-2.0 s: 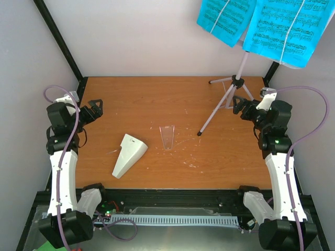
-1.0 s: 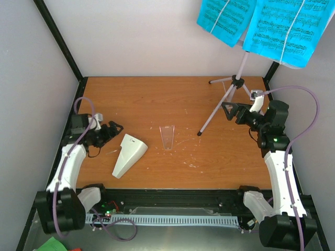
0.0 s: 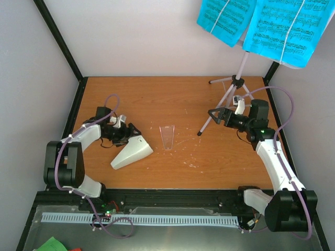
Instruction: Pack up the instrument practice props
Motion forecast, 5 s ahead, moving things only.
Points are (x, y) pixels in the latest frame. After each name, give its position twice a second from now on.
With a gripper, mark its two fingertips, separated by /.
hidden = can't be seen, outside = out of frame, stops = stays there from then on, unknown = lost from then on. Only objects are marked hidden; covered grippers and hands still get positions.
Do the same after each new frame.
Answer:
white metronome: (133, 152) (150, 151) (150, 151) (150, 151) (150, 151) (151, 152) (153, 155) (155, 154) stops
robot's left gripper: (130, 141)/(141, 134) (153, 139)/(164, 137) (147, 123)/(160, 124) (132, 136)/(144, 131) (134, 161)/(144, 152) (136, 168)/(146, 158) (135, 160)/(146, 151) (141, 138)/(152, 132) (136, 137)/(149, 132) (145, 136)/(157, 131) (150, 134)/(165, 132)
robot's right gripper: (209, 112)/(220, 115) (200, 118)/(213, 119) (189, 128)/(201, 128) (169, 130)/(179, 128) (155, 124)/(163, 122) (149, 132)/(158, 129) (152, 141)/(160, 139) (163, 153)/(174, 149) (172, 142)/(187, 139) (175, 145)/(190, 144) (183, 142)/(199, 141)

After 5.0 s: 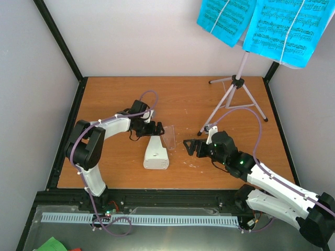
white metronome: (156, 153) (157, 154) (157, 154) (157, 154) (155, 154) (152, 156) (154, 160) (160, 166) (161, 168) (163, 166) (169, 163)
robot's left gripper: (150, 134)/(165, 133) (158, 136)/(173, 137) (154, 137)/(169, 141) (156, 135)/(169, 140) (158, 137)/(168, 141) (157, 137)/(165, 141) (166, 142)/(172, 147) (174, 147)/(178, 155) (175, 148)/(179, 155) (174, 145)/(180, 157) (173, 132)/(183, 147)
robot's right gripper: (184, 141)/(200, 141) (187, 142)/(204, 142) (189, 142)/(206, 142) (190, 142)/(207, 143) (191, 143)/(207, 144) (191, 142)/(208, 143) (181, 140)/(196, 142) (176, 142)/(186, 144) (171, 145)/(179, 147) (172, 146)/(178, 147) (183, 145)/(189, 146)

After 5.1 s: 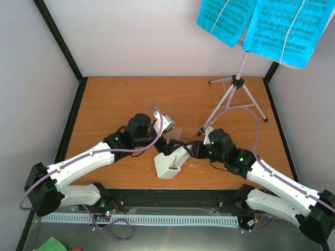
white metronome: (171, 162) (187, 158) (194, 158) (195, 156) (195, 155) (195, 155) (192, 150) (187, 138) (182, 132) stops
clear plastic metronome cover: (174, 137) (174, 137) (174, 137) (174, 137) (173, 137) (172, 137) (159, 138) (149, 140) stops
robot's left gripper: (172, 129)/(183, 143) (160, 123)/(175, 129) (157, 135)/(169, 136) (162, 136)/(171, 137) (164, 135)/(171, 137) (165, 135)/(168, 135) (156, 134)/(156, 134) (143, 138)/(143, 138) (138, 140)/(151, 139) (138, 124)/(155, 123) (145, 109)/(160, 113)
robot's right gripper: (185, 145)/(191, 146) (198, 143)/(206, 144) (203, 142)/(211, 143) (204, 141)/(212, 141) (203, 141)/(212, 141) (202, 140)/(211, 140) (199, 138)/(208, 138) (190, 125)/(200, 124) (182, 118)/(191, 118) (178, 118)/(191, 117) (190, 109)/(210, 110)

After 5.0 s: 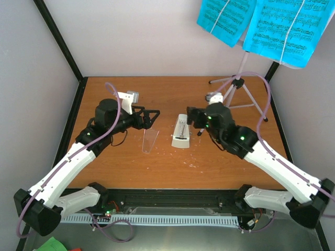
robot's left gripper: (144, 108)/(159, 112) (151, 106)/(165, 112) (151, 106)/(165, 116) (149, 105)/(164, 116) (152, 107)/(166, 117) (144, 96)/(160, 104) (136, 97)/(152, 104) stops
robot's right gripper: (188, 108)/(208, 109) (196, 140)/(206, 142) (190, 139)/(196, 141) (182, 139)/(187, 140) (177, 138)/(186, 136) (178, 130)/(189, 120) (171, 128)/(181, 114) (171, 124)/(181, 112) (173, 126)/(181, 115) stops

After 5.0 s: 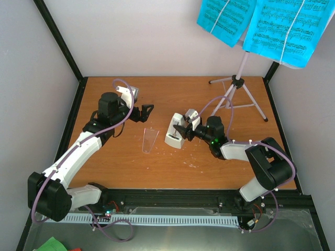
robot's left gripper: (137, 99)/(153, 106) (138, 100)/(154, 107) (139, 100)/(155, 108) (140, 100)/(155, 108) (140, 100)/(156, 108) (142, 101)/(157, 109) (147, 105)/(161, 115) (161, 115)/(172, 127) (167, 119)/(175, 131) (169, 117)/(177, 129) (171, 117)/(179, 127)
robot's right gripper: (174, 126)/(181, 117) (174, 125)/(181, 117) (174, 125)/(181, 117) (174, 124)/(180, 117) (173, 124)/(180, 116) (173, 125)/(181, 116) (174, 124)/(185, 111) (189, 128)/(204, 115) stops

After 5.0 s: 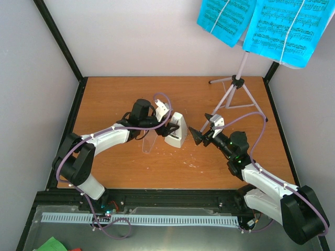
robot's left gripper: (172, 117)/(179, 127) (172, 118)/(179, 127) (173, 118)/(179, 125) (173, 118)/(178, 125) (174, 119)/(179, 127) (171, 116)/(180, 128) (173, 117)/(179, 126) (174, 119)/(178, 126) (176, 120)/(179, 126) (173, 123)/(180, 133) (165, 126)/(174, 132)
robot's right gripper: (189, 127)/(205, 115) (190, 127)/(205, 115) (190, 127)/(206, 115) (190, 127)/(206, 115) (191, 127)/(207, 115) (191, 127)/(206, 115) (190, 127)/(206, 115) (190, 128)/(206, 115) (190, 127)/(206, 115) (191, 128)/(207, 117) (190, 133)/(203, 131)

